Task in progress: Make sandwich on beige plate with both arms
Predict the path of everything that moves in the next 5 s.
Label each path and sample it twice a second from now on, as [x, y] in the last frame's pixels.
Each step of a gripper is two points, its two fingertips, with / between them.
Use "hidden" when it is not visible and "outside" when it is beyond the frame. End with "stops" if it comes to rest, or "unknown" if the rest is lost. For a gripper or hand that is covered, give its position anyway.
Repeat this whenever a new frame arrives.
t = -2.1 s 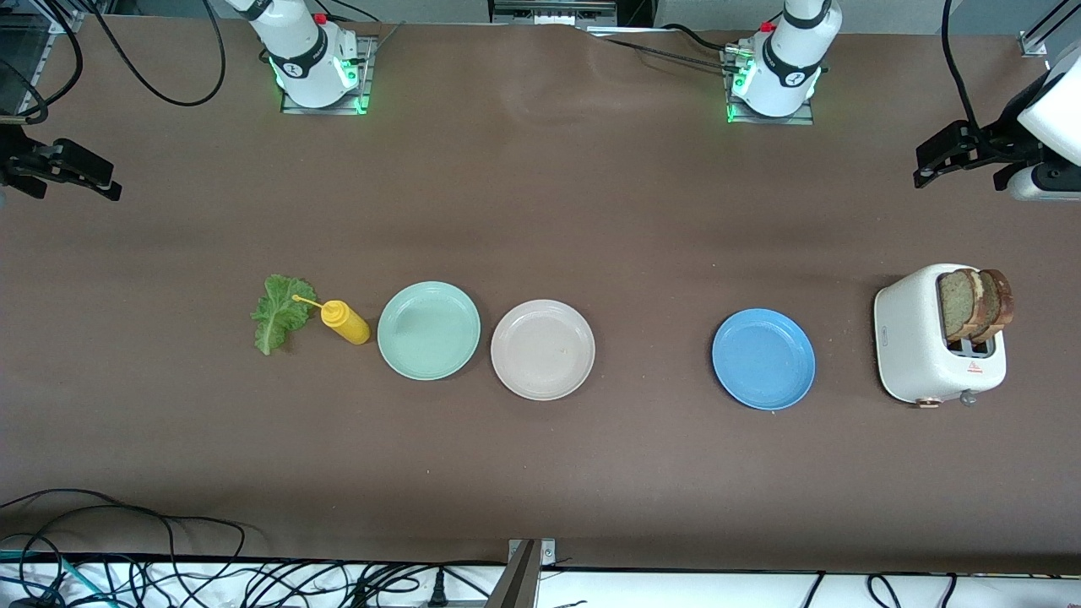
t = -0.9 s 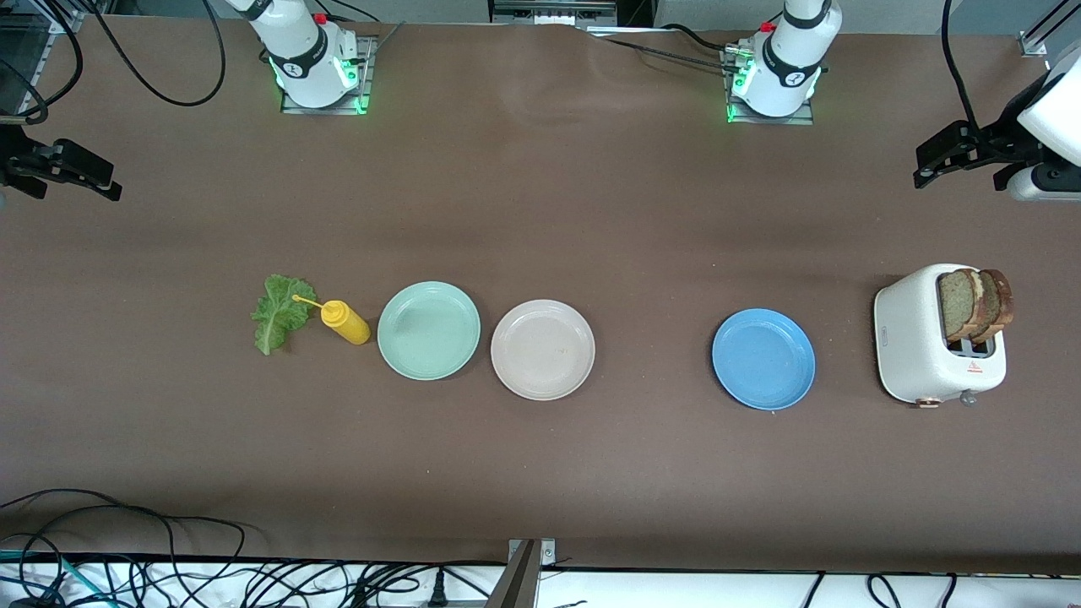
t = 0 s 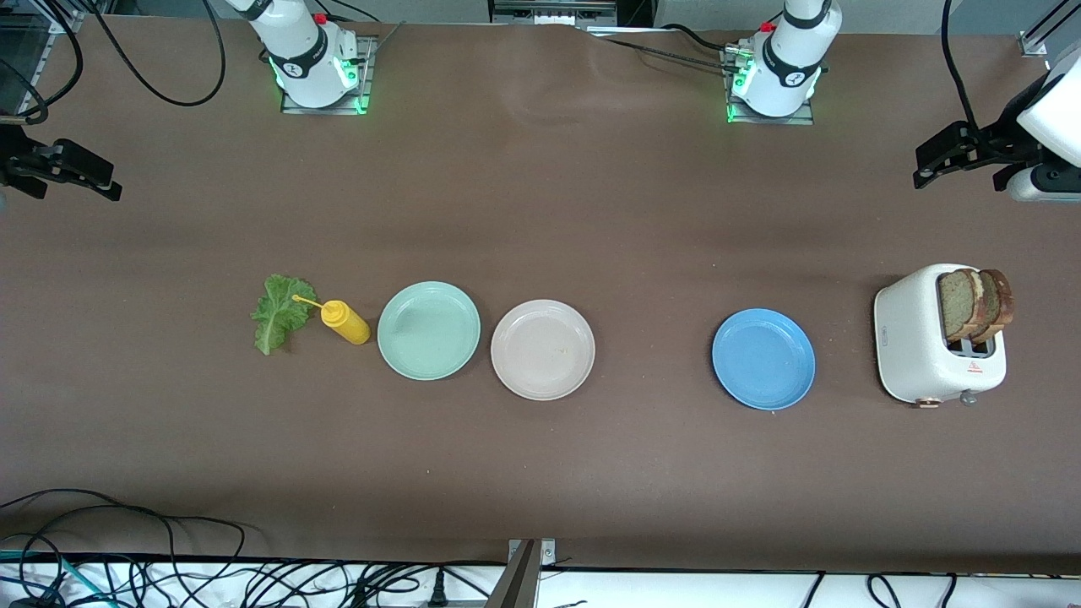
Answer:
robot's left gripper: [919, 181]/[992, 183] [921, 182]/[995, 184] [926, 183]/[1000, 184] [940, 198]/[1011, 197] [961, 251]/[1028, 249] [960, 302]/[1023, 303] [941, 321]/[999, 327] [946, 314]/[1002, 323] [940, 311]/[995, 319] [935, 306]/[988, 314] [936, 306]/[973, 311]

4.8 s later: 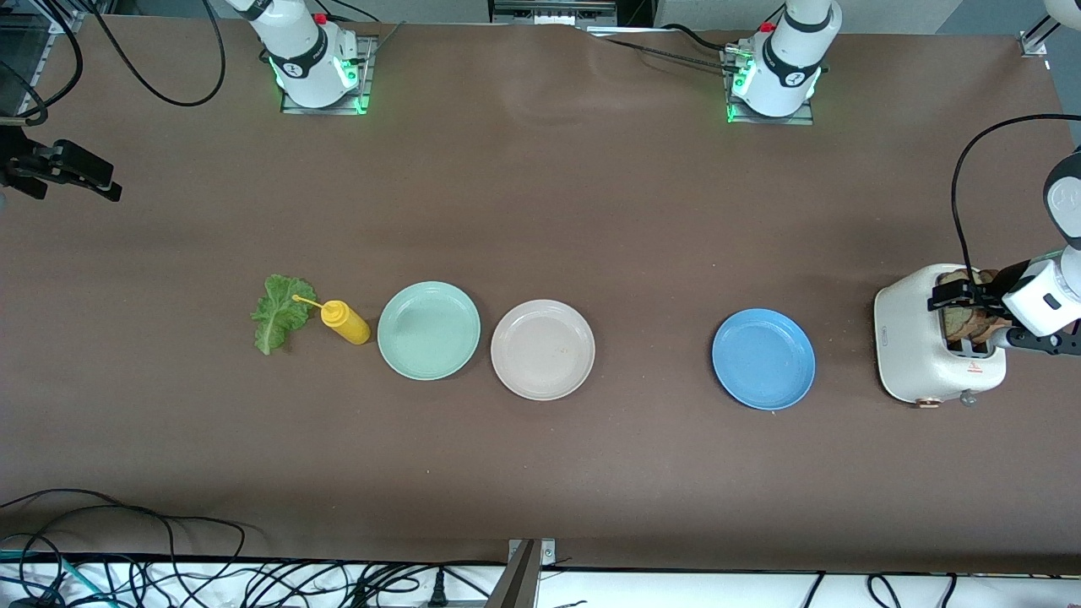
light bread slice: [956, 306] [957, 306] [959, 306] [962, 306] [966, 307] [967, 307] [969, 307] [969, 307] [949, 311] [889, 319] [800, 317]
robot's left gripper: [931, 305]/[980, 312] [947, 307]/[969, 310] [962, 306]/[967, 307] [975, 308]/[981, 309] [978, 308]/[984, 308] [978, 308]/[984, 308] [978, 307]/[984, 308] [988, 304]/[994, 304] [971, 308]/[977, 308] [911, 316]/[915, 316] [815, 315]/[818, 315]

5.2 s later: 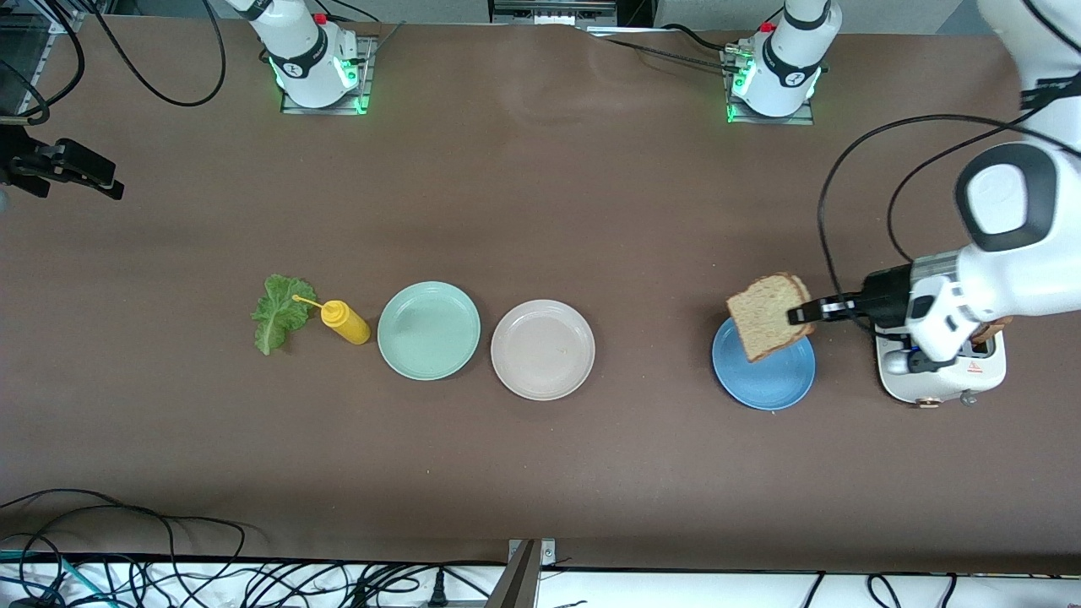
light bread slice: [770, 316] [694, 320] [615, 330] [555, 344] [543, 349] [538, 352] [536, 353] [540, 352] stops
robot's left gripper: [786, 317]/[790, 316] [709, 321]/[712, 320] [631, 328]/[634, 327] [572, 343]/[575, 342] [558, 346]/[560, 345] [556, 351]/[558, 349] [548, 352]/[557, 347] [550, 353]/[580, 347] [578, 366]/[610, 362] [632, 357]/[667, 357] [744, 340]/[787, 342]
robot's right gripper: [49, 191]/[117, 193] [49, 191]/[118, 193] [50, 191]/[118, 193] [51, 191]/[119, 193] [51, 191]/[119, 193] [51, 191]/[119, 193] [51, 191]/[119, 193] [51, 191]/[120, 193] [54, 191]/[122, 193] [57, 185]/[124, 187] [68, 173]/[134, 175]

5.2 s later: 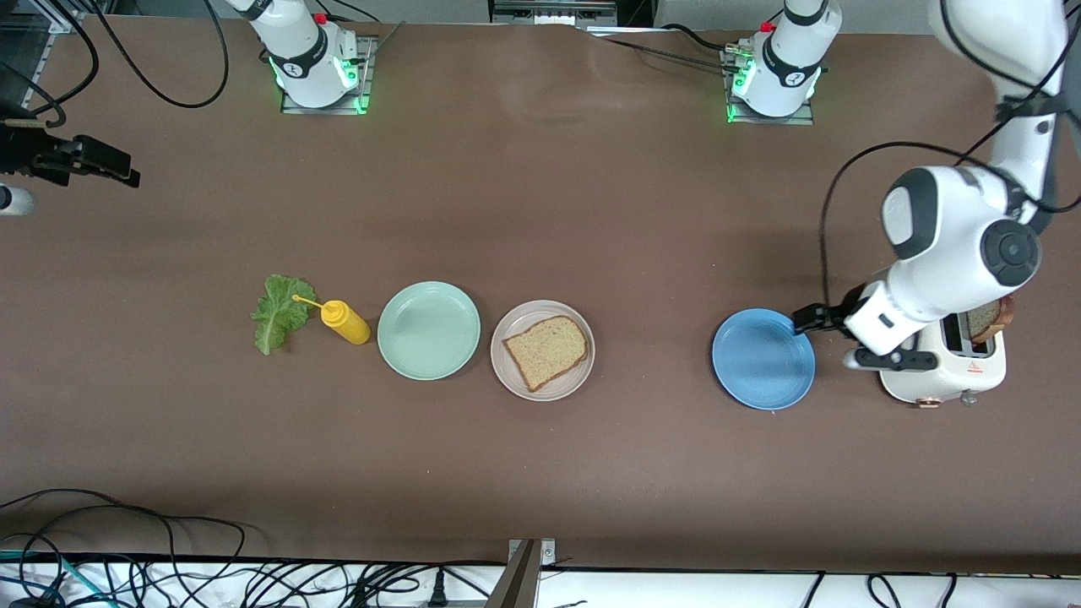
green lettuce leaf: [282, 311] [282, 311] [282, 311] [282, 310] [283, 308] [283, 305] [278, 308] [249, 313] [244, 305] [292, 291] [411, 297]
robot's left gripper: [798, 328]/[847, 331] [871, 294]/[928, 296] [899, 255]/[960, 256] [916, 235]/[980, 236] [918, 222]/[982, 225] [912, 208]/[980, 214] [913, 204]/[982, 210] [923, 196]/[992, 201] [932, 193]/[1002, 197] stops
robot's right gripper: [69, 180]/[134, 181] [82, 239]/[145, 241] [115, 284]/[172, 287] [180, 327]/[229, 329] [239, 322]/[281, 324] [258, 312]/[288, 315] [266, 316]/[272, 317] [241, 329]/[245, 329] [200, 311]/[205, 311] [283, 301]/[289, 301] [400, 308]/[404, 310]

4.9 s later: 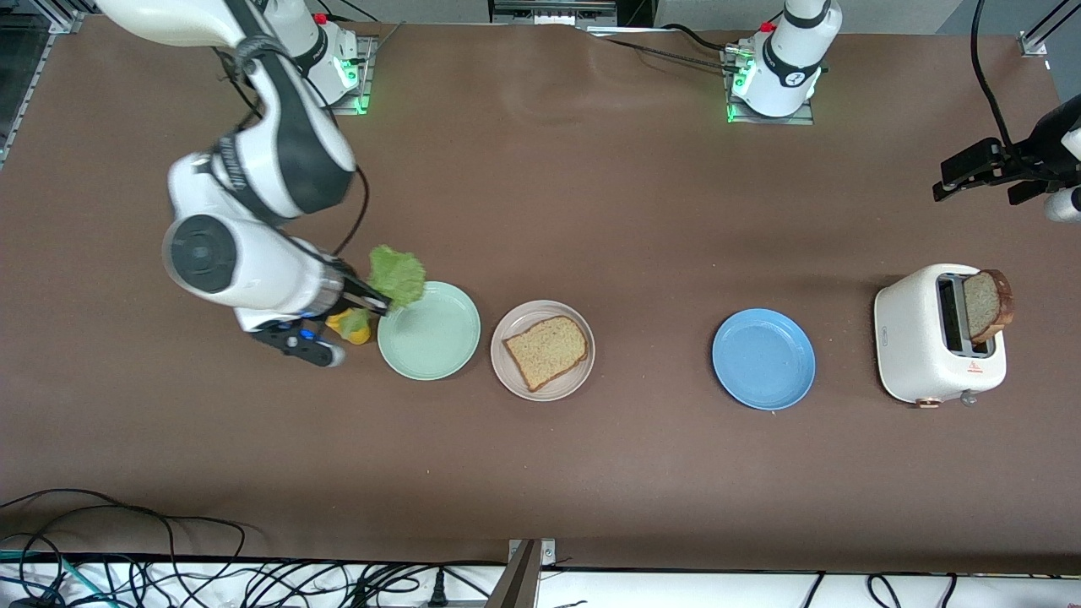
green lettuce leaf: [387, 285] [471, 323] [528, 334] [541, 329] [530, 338] stops
robot's right gripper: [373, 300]/[378, 302] [452, 340]/[456, 343] [523, 338]/[526, 341] [526, 334]/[529, 337] [518, 325]/[539, 347] [484, 339]/[518, 367] [392, 337]/[439, 355] [308, 288]/[365, 293] [201, 263]/[255, 253] [208, 284]/[244, 260] [238, 302]/[255, 263]

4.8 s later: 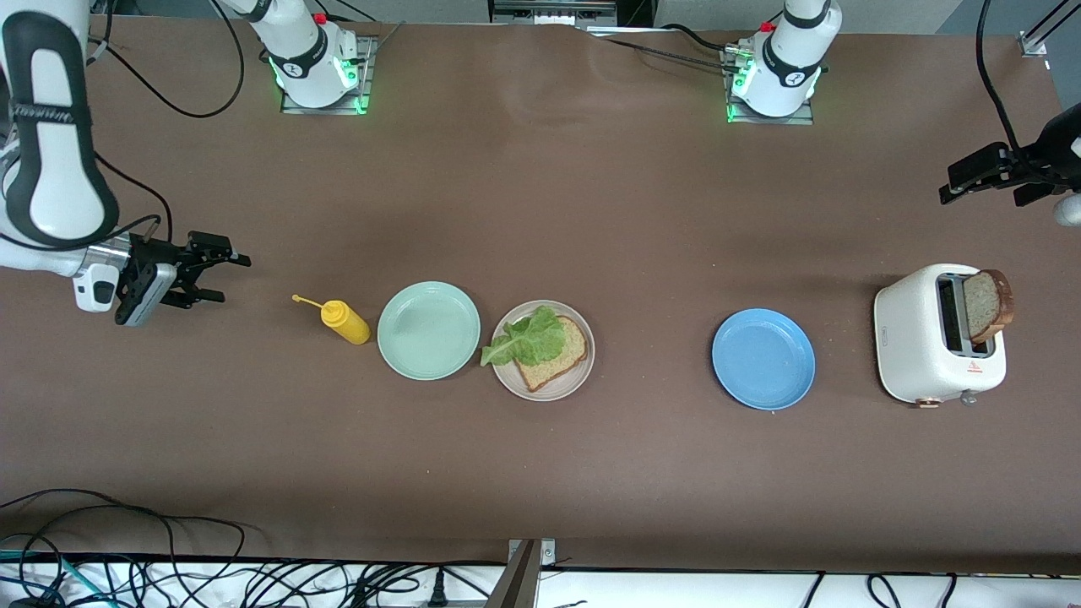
yellow mustard bottle: [343, 321] [343, 321] [343, 321] [343, 321] [343, 321] [346, 319] [352, 327] [358, 342] [364, 357] [399, 350] [422, 343]
robot's right gripper: [224, 296]/[248, 263] [256, 308]/[268, 264] [300, 313]/[306, 269] [319, 329]/[329, 285] [339, 337]/[347, 292] [358, 333]/[363, 300] [361, 328]/[363, 312] [351, 338]/[351, 332] [368, 355]/[368, 351] [402, 354]/[403, 350] [426, 341]/[427, 337]

